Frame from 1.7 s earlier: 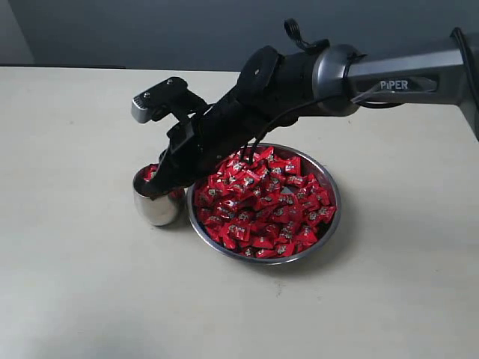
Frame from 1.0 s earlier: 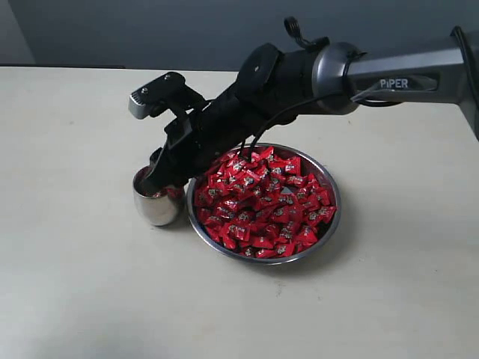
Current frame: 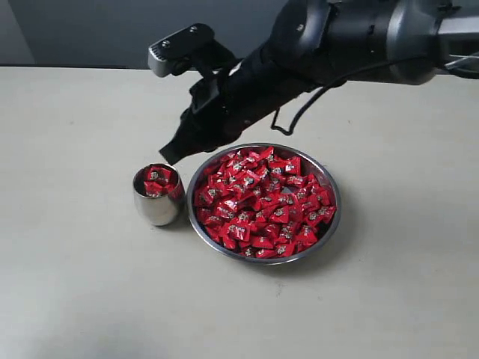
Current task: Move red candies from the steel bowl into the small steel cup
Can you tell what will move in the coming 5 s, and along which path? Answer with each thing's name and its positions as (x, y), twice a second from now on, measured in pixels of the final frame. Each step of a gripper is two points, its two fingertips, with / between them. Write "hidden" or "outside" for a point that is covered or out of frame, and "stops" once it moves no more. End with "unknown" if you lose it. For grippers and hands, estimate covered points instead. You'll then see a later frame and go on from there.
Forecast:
red wrapped candy: (272, 186) (272, 186) (272, 186) (272, 186) (272, 186) (272, 186) (271, 187) (267, 191) (266, 192) (259, 187) (262, 172)
red wrapped candy: (267, 201) (267, 201) (267, 201) (267, 201) (266, 202) (266, 203) (265, 203) (260, 206) (258, 207) (254, 206) (255, 203)
robot's right gripper: (178, 145)/(178, 145) (298, 160)/(298, 159) (305, 192)/(305, 192) (281, 205)/(294, 202) (278, 202)/(294, 199) (277, 214)/(293, 213) (272, 210)/(287, 209) (269, 218)/(284, 218) (265, 216)/(280, 216) (258, 207)/(260, 207) (264, 197)/(265, 197)

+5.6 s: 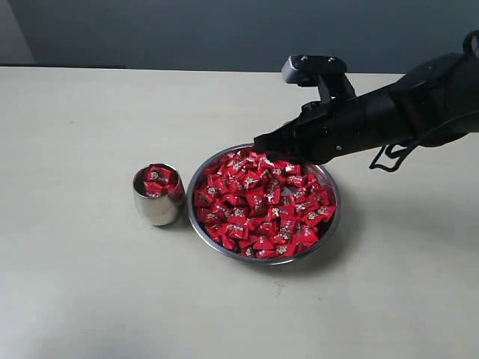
red wrapped candy: (265, 155) (220, 166) (175, 177) (147, 184) (144, 185) stops
robot's right gripper: (265, 153)/(266, 153) (184, 138)/(184, 137) (142, 160)/(142, 160) (138, 170)/(138, 170) (144, 169)/(146, 168) (137, 180)/(158, 164) (145, 138)/(150, 134) (218, 141)/(218, 141) (323, 167)/(323, 167) (303, 186)/(303, 186) (260, 198)/(260, 197)

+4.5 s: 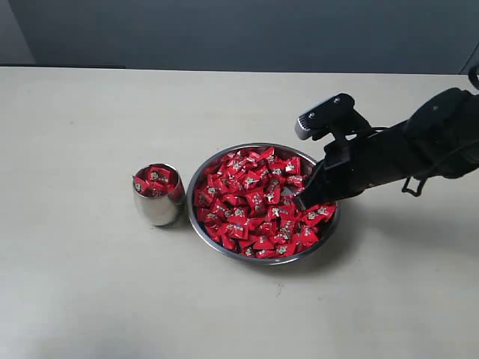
red wrapped candy: (255, 200) (255, 202) (254, 202) (253, 203) (252, 198) (253, 194) (253, 191) (252, 164) (249, 137) (210, 114) (153, 159)
robot's right gripper: (303, 186)/(303, 186) (260, 198)/(260, 197) (254, 196)/(261, 187) (247, 196)/(260, 183) (244, 198)/(258, 187) (242, 200)/(255, 189) (250, 191)/(250, 191) (252, 164)/(252, 164) (249, 127)/(249, 127) (207, 99)/(208, 99) (148, 145)/(148, 145)

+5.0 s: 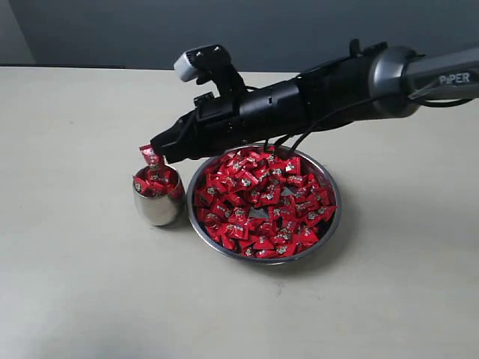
red wrapped candy: (153, 159) (153, 166) (153, 174) (153, 178) stops
robot's right gripper: (148, 145)/(148, 145) (152, 154)/(152, 154) (150, 161)/(150, 161) (142, 168)/(160, 157) (166, 135)/(166, 135) (228, 117)/(228, 116) (311, 114)/(312, 114) (419, 130)/(419, 129) (463, 134)/(463, 134) (478, 144)/(478, 144) outside

